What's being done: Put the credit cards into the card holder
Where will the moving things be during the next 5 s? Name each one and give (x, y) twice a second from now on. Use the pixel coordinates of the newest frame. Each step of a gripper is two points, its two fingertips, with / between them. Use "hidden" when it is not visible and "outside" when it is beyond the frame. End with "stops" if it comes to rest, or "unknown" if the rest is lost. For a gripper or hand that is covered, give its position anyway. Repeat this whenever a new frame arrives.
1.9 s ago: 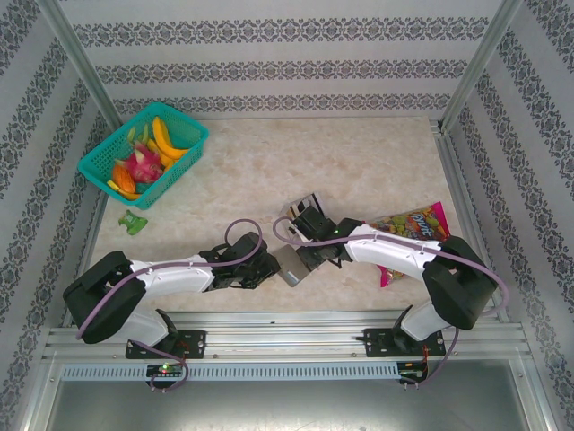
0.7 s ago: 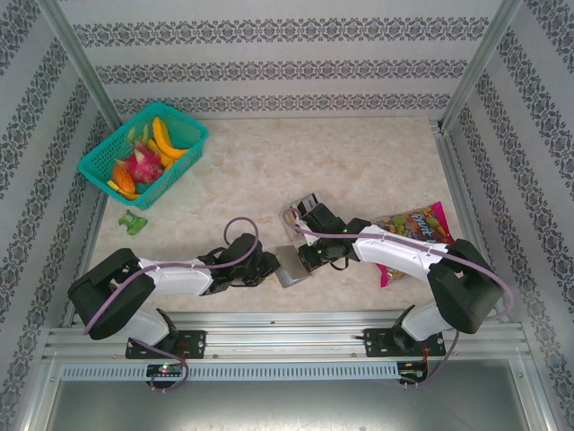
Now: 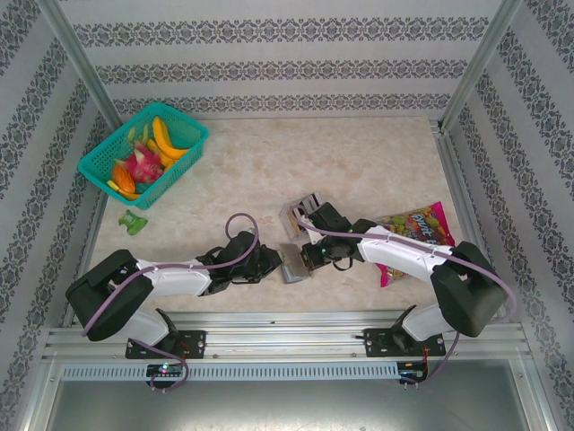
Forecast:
grey card holder: (294, 263) (291, 266) (291, 267) (297, 257) (300, 254) (300, 265) (304, 264) stops
pale pink credit card: (306, 260) (307, 259) (307, 259) (319, 250) (330, 244) (314, 247) (301, 251) (304, 255) (311, 256) (316, 253) (323, 255)
robot's left gripper: (279, 262)/(281, 260) (273, 268)/(275, 266) (272, 271)/(277, 267) (278, 261)/(279, 261) (286, 249)/(287, 249) (287, 259)/(287, 259) stops
robot's right gripper: (305, 260)/(305, 260) (306, 259)/(306, 259) (305, 260)/(305, 260) (311, 255)/(311, 255) (336, 236)/(336, 236) (309, 245)/(309, 245) (303, 249)/(303, 249) (300, 253)/(300, 253) (319, 252)/(319, 252) (315, 255)/(315, 255) (326, 247)/(326, 247)

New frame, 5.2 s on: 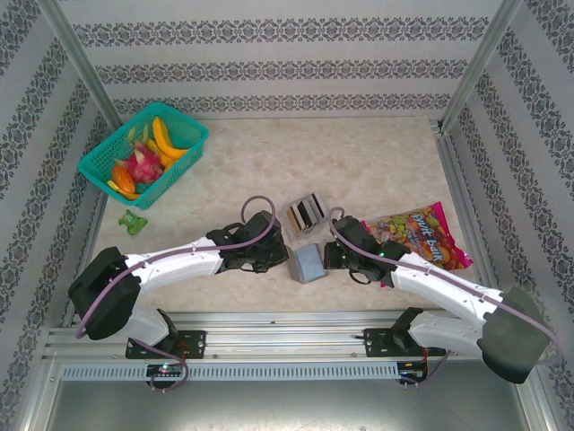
pale pink credit card: (326, 255) (320, 255) (300, 260) (301, 260) (305, 260) (307, 258) (305, 260) (302, 263) (294, 264) stops
robot's left gripper: (285, 257)/(286, 256) (285, 257)/(286, 256) (275, 262)/(276, 261) (261, 261)/(269, 258) (277, 266)/(280, 265) stops
robot's right gripper: (328, 253)/(329, 253) (321, 255)/(321, 255) (302, 258)/(302, 258) (303, 259)/(303, 259) (308, 259)/(308, 259) (309, 257)/(309, 257) (305, 257)/(305, 257) (306, 264)/(306, 264) (300, 264)/(300, 264) (302, 266)/(304, 266) (296, 265)/(298, 266)

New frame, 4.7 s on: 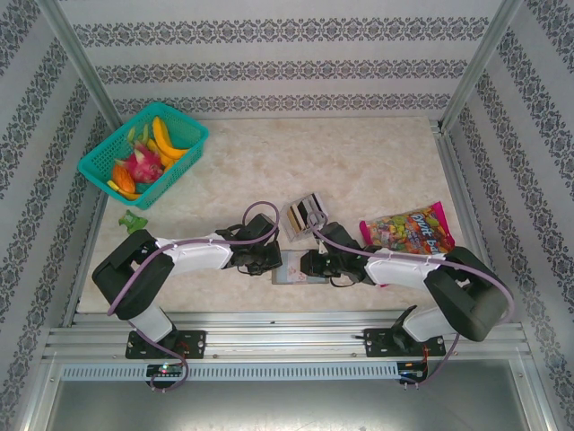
grey card holder: (300, 267) (299, 267) (299, 267) (297, 267) (296, 267) (293, 266) (290, 265) stops
pale pink credit card: (298, 267) (289, 266) (290, 266) (288, 266) (286, 265) (283, 265) stops
robot's right gripper: (302, 267)/(305, 267) (294, 266)/(296, 266) (297, 266)/(299, 266) (291, 267)/(292, 267) (299, 266)/(300, 266) (293, 264)/(294, 264) (292, 263)/(292, 263) (286, 264)/(286, 264) (299, 267)/(299, 267) (311, 262)/(312, 262) (292, 260)/(294, 259)

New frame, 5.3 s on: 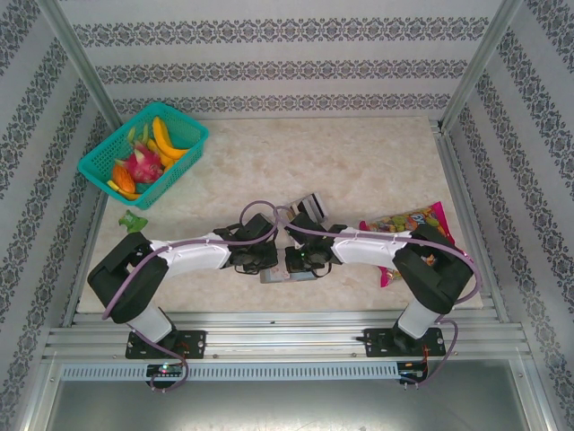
robot's left gripper: (272, 262)/(273, 262) (271, 262)/(274, 261) (268, 262)/(273, 261) (269, 263)/(271, 262) (273, 250)/(280, 248) (274, 226)/(286, 220) (280, 223)/(290, 216) stops
robot's right gripper: (291, 266)/(292, 266) (288, 267)/(289, 267) (282, 267)/(285, 267) (295, 266)/(297, 266) (313, 225)/(320, 225) (307, 209)/(315, 208) (305, 210)/(314, 207) (304, 213)/(314, 209) (306, 211)/(314, 206) (306, 209)/(312, 206) (308, 206)/(309, 205)

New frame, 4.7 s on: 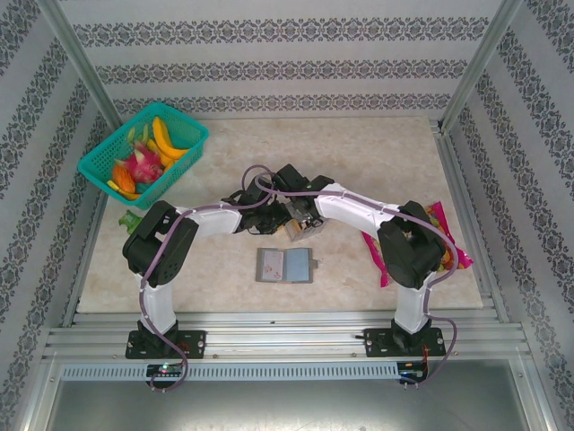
black credit card: (301, 215) (301, 215) (304, 210) (302, 193) (300, 198) (297, 202) (291, 216) (280, 245) (274, 259) stops
robot's left gripper: (284, 224)/(291, 219) (284, 224)/(291, 219) (280, 219)/(290, 212) (285, 201)/(294, 192) (292, 196)/(295, 193) (292, 196)/(293, 195) (277, 218)/(277, 218) (271, 255)/(272, 254) (265, 258)/(265, 258) stops
robot's right gripper: (307, 208)/(311, 205) (307, 206)/(307, 205) (312, 196)/(312, 196) (310, 191)/(310, 191) (308, 191)/(308, 191) (310, 194)/(310, 195) (308, 219)/(311, 220) (297, 261)/(298, 261) (306, 264)/(307, 264) (295, 257)/(298, 256) (299, 262)/(302, 262)

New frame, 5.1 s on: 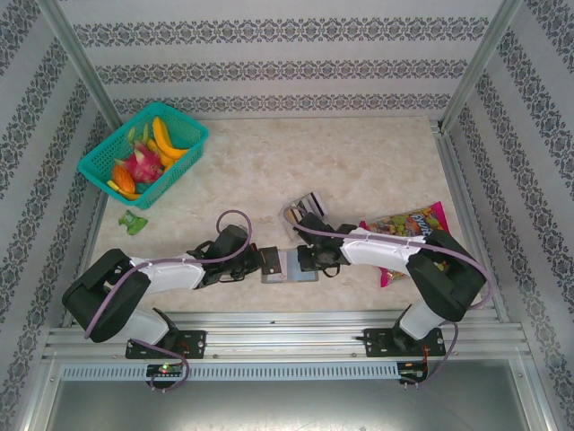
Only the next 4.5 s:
black credit card: (270, 260) (277, 260) (284, 261) (291, 262) (299, 262) (300, 263) (300, 264) (298, 264) (303, 263) (304, 263)
robot's left gripper: (261, 261)/(262, 261) (267, 252)/(268, 251) (281, 260)/(282, 259) (284, 259)/(284, 259) (293, 260)/(293, 260) (287, 264)/(290, 263) (290, 263)/(295, 262) (286, 264)/(293, 263) (295, 263)/(302, 261) (293, 256)/(300, 255)
robot's right gripper: (306, 263)/(309, 263) (307, 261)/(310, 261) (307, 252)/(311, 252) (309, 258)/(312, 258) (308, 258)/(312, 258) (318, 258)/(322, 258) (317, 261)/(321, 261) (317, 261)/(321, 262) (316, 261)/(320, 262) (317, 253)/(323, 254)

